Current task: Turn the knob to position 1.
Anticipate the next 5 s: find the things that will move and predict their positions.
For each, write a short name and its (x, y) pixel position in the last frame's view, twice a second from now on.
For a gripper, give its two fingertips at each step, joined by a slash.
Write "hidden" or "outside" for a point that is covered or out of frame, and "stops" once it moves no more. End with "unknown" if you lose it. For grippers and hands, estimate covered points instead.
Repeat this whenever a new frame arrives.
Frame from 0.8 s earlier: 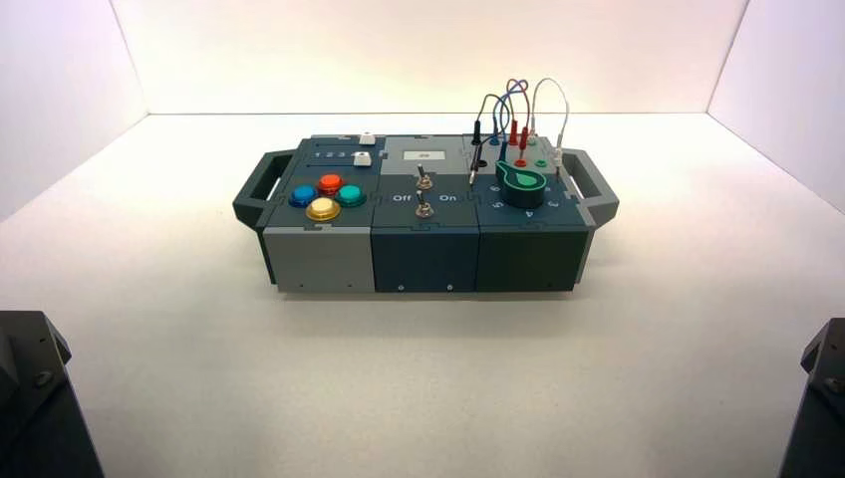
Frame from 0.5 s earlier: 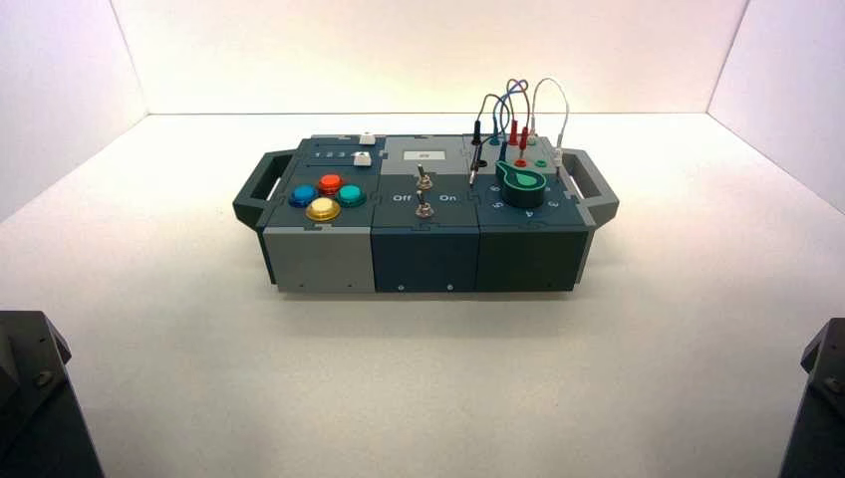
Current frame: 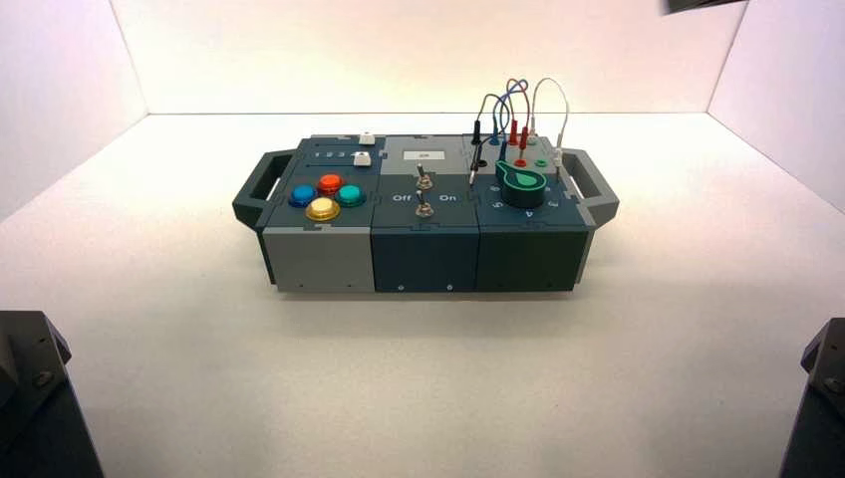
robot's right gripper: outside (558, 64)/(558, 64) (513, 126)/(513, 126) (497, 151)/(498, 151) (482, 158)/(482, 158) (480, 167)/(480, 167) (485, 159)/(485, 159) stops

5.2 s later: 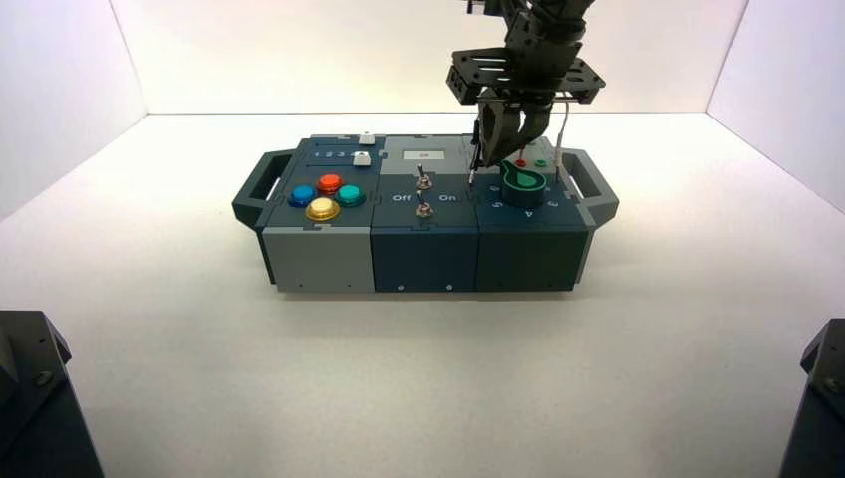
robot's right gripper: (486, 157)/(487, 157) (486, 157)/(486, 157) (485, 159)/(486, 159) (488, 166)/(488, 166) (489, 165)/(489, 165) (490, 165)/(491, 165) (491, 164)/(492, 164) (492, 167)/(493, 167) (490, 165)/(491, 165) (492, 137)/(493, 137) (517, 130)/(517, 130)

